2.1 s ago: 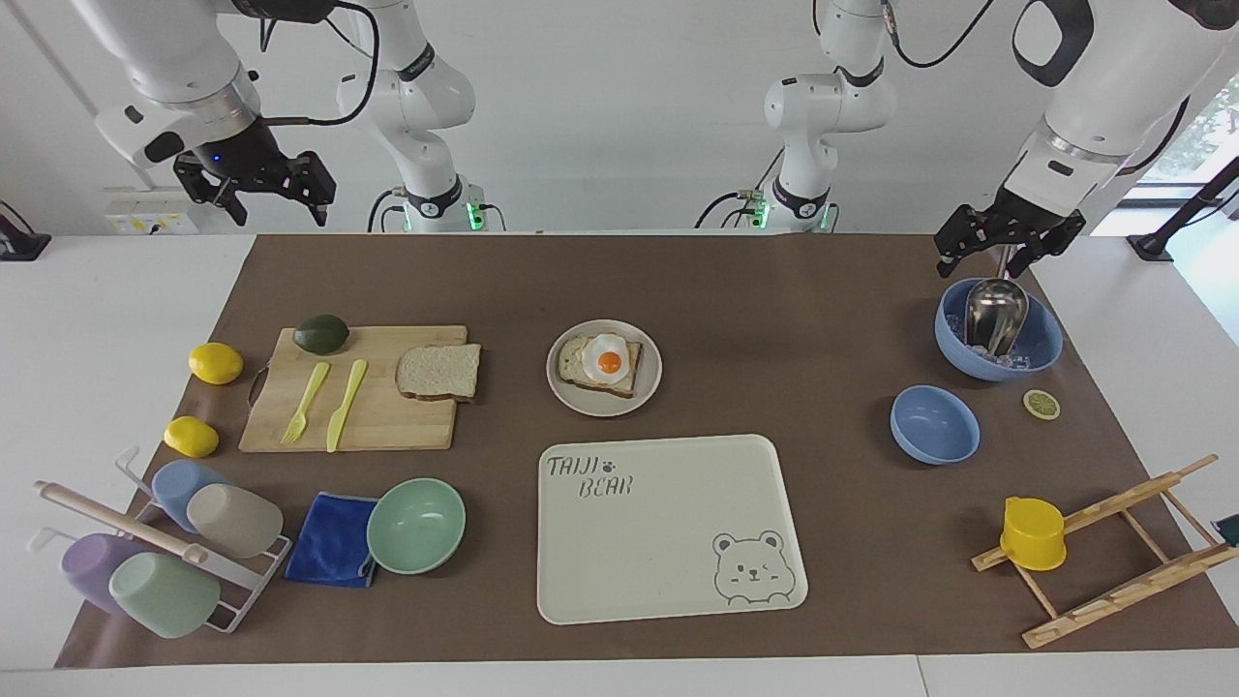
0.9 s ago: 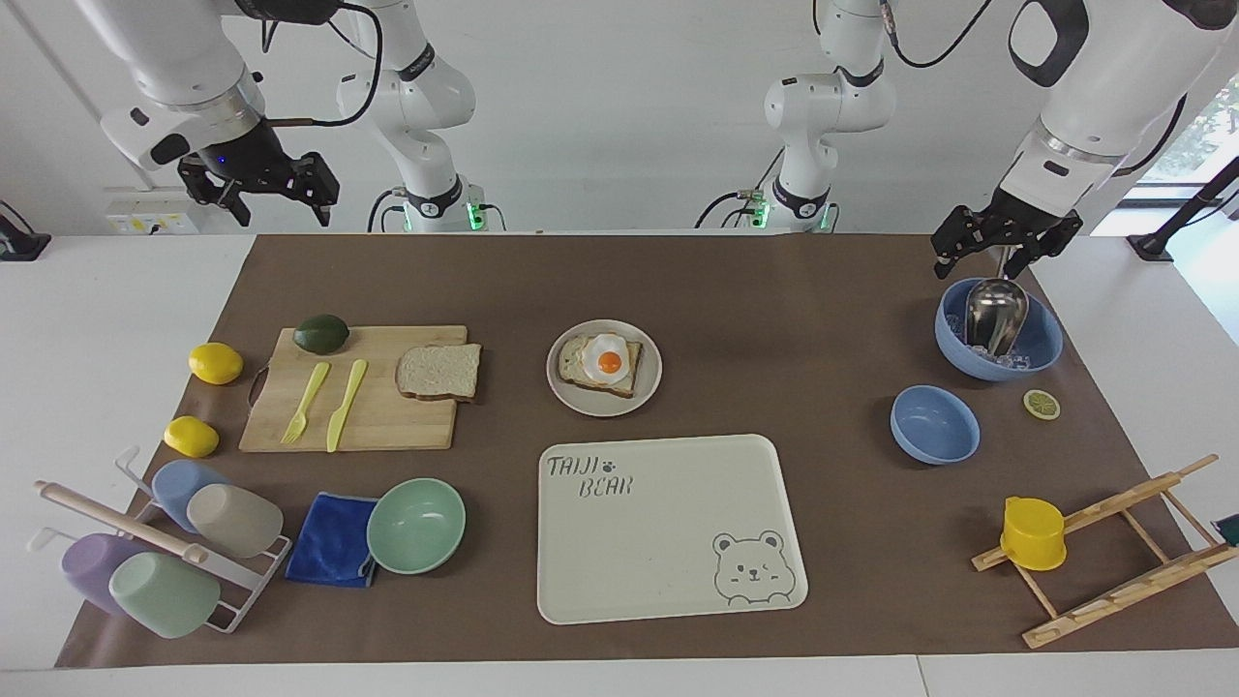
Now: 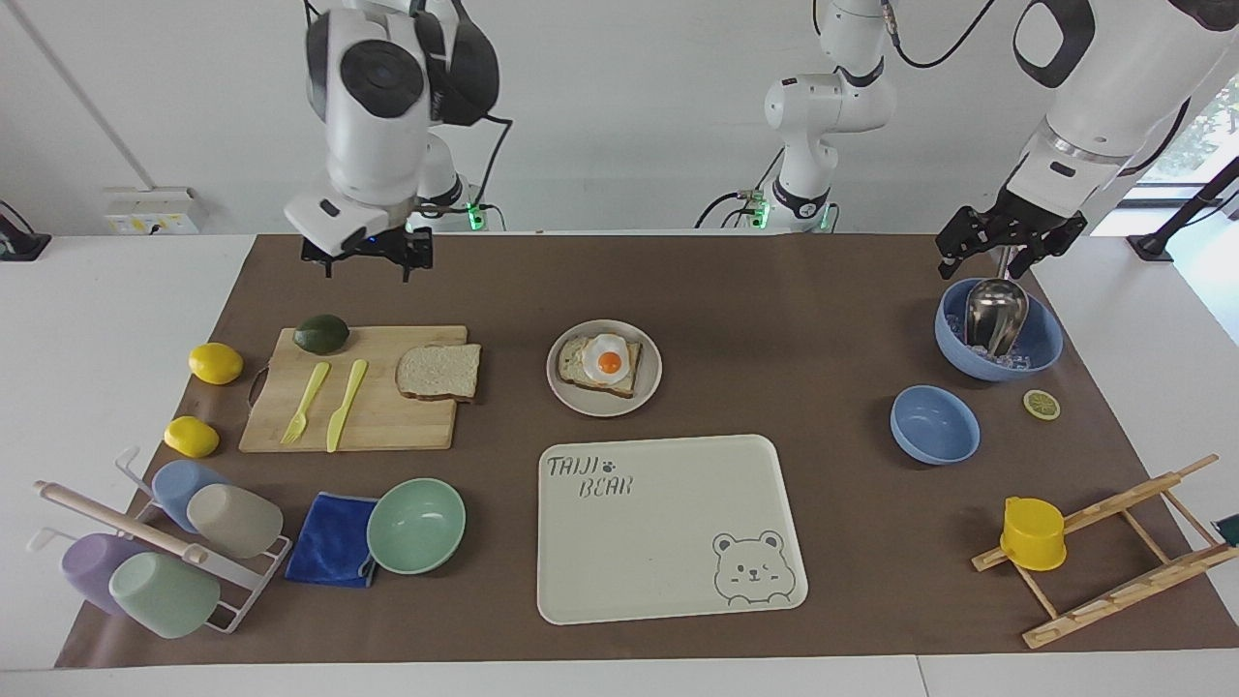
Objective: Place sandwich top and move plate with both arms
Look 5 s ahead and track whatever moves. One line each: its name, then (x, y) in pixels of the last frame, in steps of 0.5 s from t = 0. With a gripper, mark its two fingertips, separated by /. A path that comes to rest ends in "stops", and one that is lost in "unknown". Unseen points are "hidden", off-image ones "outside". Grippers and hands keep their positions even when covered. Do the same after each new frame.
plain bread slice: (439, 372) (439, 372) (439, 372) (439, 372) (439, 372) (434, 371) (426, 367) (429, 361) (492, 328) (539, 324) (574, 332)
robot's right gripper: (348, 283)/(416, 289) (412, 363)/(463, 372) (427, 368)/(474, 385) (444, 373)/(488, 398) (443, 370)/(486, 395) (442, 368)/(482, 390) (454, 376)/(461, 380) (462, 358)/(465, 359) (522, 326)/(525, 326) (584, 333)/(586, 334) (605, 335)/(607, 336)

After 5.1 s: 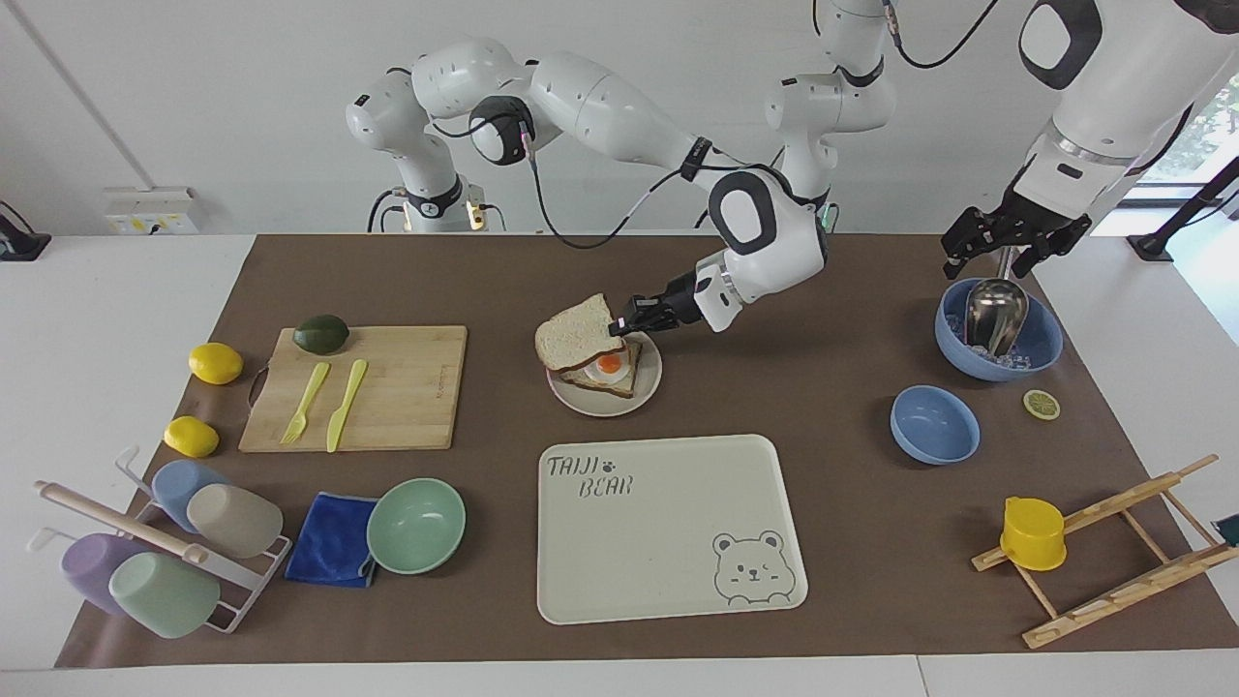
plain bread slice: (579, 333) (591, 339) (599, 345) (600, 352) stops
robot's left gripper: (954, 274)/(1017, 273) (996, 273)/(1055, 266) (1002, 272)/(1060, 265) (1002, 272)/(1060, 265) (1002, 272)/(1060, 265) (1002, 272)/(1060, 265) (956, 289)/(1015, 286) (808, 320)/(863, 323) (695, 360)/(746, 363) (657, 376)/(702, 376) (646, 369)/(686, 369)
robot's right gripper: (610, 333)/(612, 334) (624, 336)/(626, 337) (635, 341)/(638, 342) (630, 355)/(633, 356) (630, 355)/(644, 363) (612, 341)/(655, 362) (541, 330)/(602, 345) (315, 299)/(392, 302) (240, 257)/(315, 257) (261, 266)/(331, 265) (261, 220)/(330, 218)

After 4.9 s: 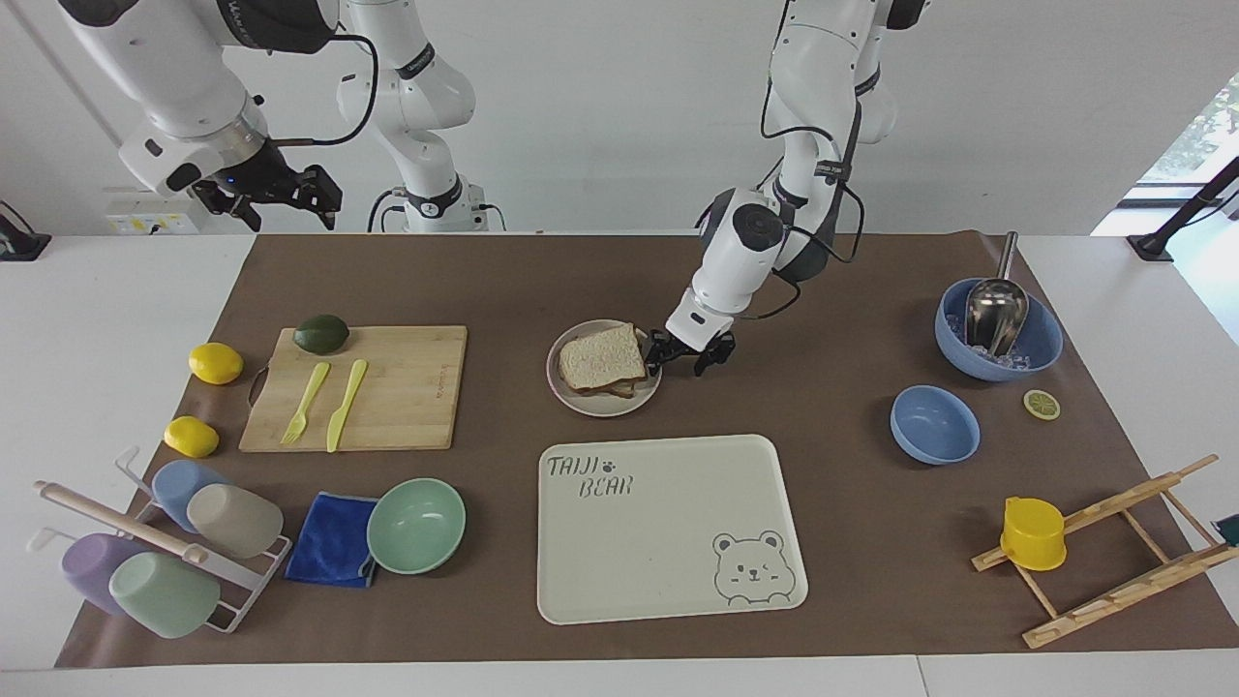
plain bread slice: (602, 358) (600, 358) (600, 360) (601, 361) (606, 366) (671, 420) (683, 484) (691, 516) stops
round plate with egg toast: (604, 368) (604, 368) (606, 368) (605, 368) (612, 372) (672, 428) (684, 490) (693, 522) stops
robot's left gripper: (650, 372)/(691, 373) (644, 365)/(678, 366) (656, 366)/(659, 366) (655, 363)/(656, 363) (683, 365)/(684, 365) (732, 404)/(734, 404) (735, 467)/(736, 466) (744, 493)/(745, 493) (739, 494)/(763, 484) (824, 463)/(865, 444) (872, 408)/(923, 390)

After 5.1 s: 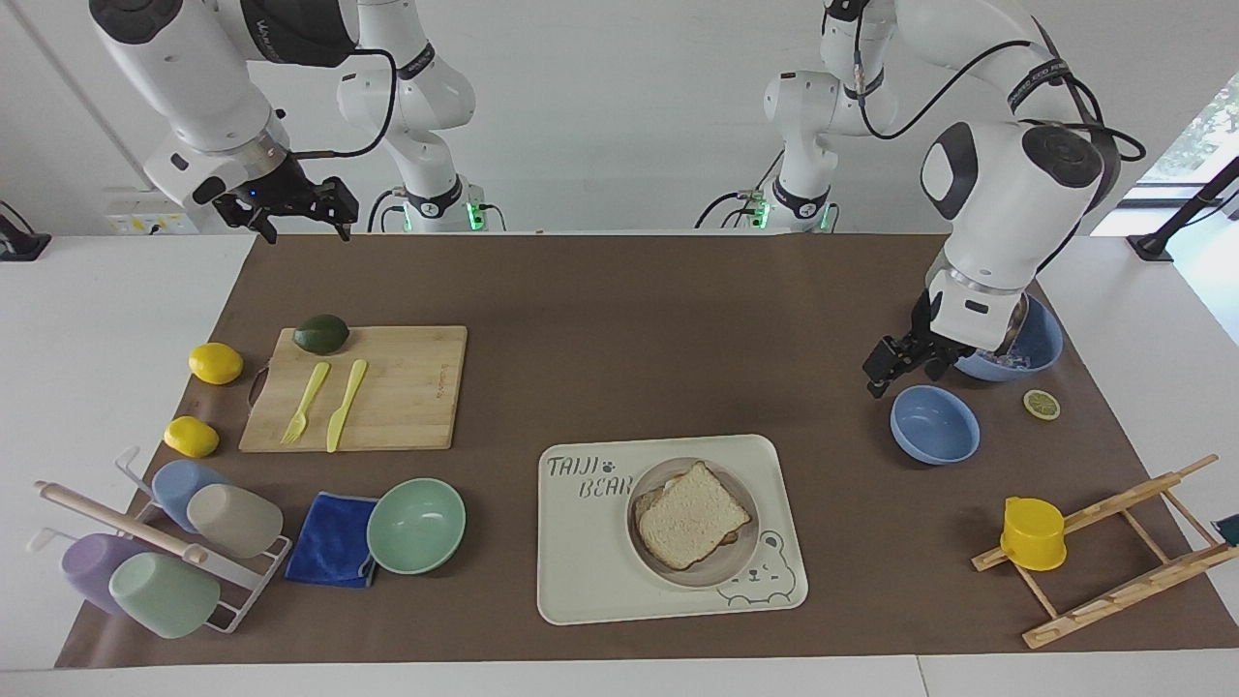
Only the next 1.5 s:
robot's left gripper: (877, 394)/(929, 379) (930, 307)/(989, 301) (910, 276)/(972, 275) (919, 278)/(983, 275)

